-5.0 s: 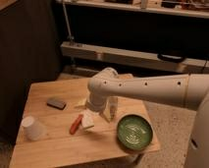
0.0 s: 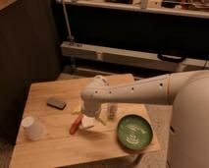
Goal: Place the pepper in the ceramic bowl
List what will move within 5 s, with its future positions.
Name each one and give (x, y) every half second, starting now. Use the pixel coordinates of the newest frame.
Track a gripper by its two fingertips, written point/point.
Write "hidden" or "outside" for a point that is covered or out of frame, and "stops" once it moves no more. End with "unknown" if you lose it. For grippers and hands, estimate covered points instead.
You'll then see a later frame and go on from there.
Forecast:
robot's right gripper: (101, 123)/(73, 115) (101, 122)/(73, 115) (100, 122)/(73, 115) (100, 122)/(73, 115) (100, 122)/(72, 115) (100, 122)/(72, 115) (99, 122)/(72, 115) (100, 122)/(72, 115) (100, 122)/(73, 116) (97, 122)/(70, 114) (94, 123)/(68, 113)

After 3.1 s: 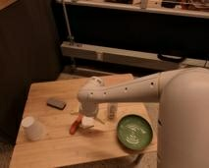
red pepper: (76, 124) (76, 124) (76, 124) (76, 124) (76, 124) (76, 124) (76, 124) (80, 124) (84, 123) (88, 122) (92, 122)
robot's right gripper: (99, 122)/(72, 115) (100, 122)/(72, 115) (100, 122)/(73, 116) (96, 122)/(70, 113) (92, 123)/(66, 113) (88, 125)/(62, 116) (85, 127)/(60, 119) (85, 129)/(60, 119) (85, 129)/(62, 121) (79, 128)/(68, 124) (77, 124)/(75, 123)

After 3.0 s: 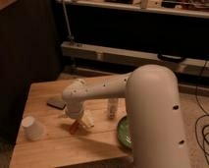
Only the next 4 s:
red pepper: (76, 124) (80, 124) (84, 123) (88, 122) (92, 122) (96, 121) (100, 121) (104, 120) (107, 120)
robot's right gripper: (85, 127)/(60, 119) (85, 129)/(60, 119) (85, 129)/(62, 121) (79, 128)/(68, 124) (77, 124)/(75, 123) (83, 119)/(82, 119) (95, 117)/(93, 117) (97, 117)/(96, 116) (109, 121)/(108, 120)

